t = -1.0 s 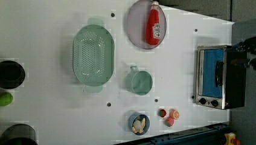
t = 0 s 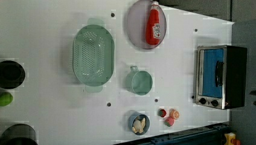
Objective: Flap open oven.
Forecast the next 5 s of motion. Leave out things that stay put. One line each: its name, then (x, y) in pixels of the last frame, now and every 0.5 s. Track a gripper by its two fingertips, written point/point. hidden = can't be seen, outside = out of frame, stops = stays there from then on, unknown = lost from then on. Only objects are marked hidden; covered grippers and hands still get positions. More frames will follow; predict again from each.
blue oven door: (212, 74) (212, 74) (212, 74) (212, 74) (212, 74) (212, 74) (212, 74) (212, 74) (211, 73) (206, 73) (195, 73)
robot gripper: (253, 103)/(250, 92) (243, 96)/(242, 90) (237, 88)/(238, 85) (236, 83)/(236, 80) (229, 79)/(229, 77) (225, 76)/(225, 75) (221, 74)/(221, 72) (219, 74)/(219, 72) (216, 74)/(216, 72) (204, 73)/(204, 72) (187, 73)/(187, 72)

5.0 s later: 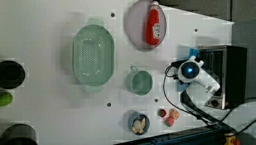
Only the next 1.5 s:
robot gripper: (185, 73)/(185, 72) (182, 73)/(182, 72) (182, 73)/(182, 71) (204, 66)/(203, 62)

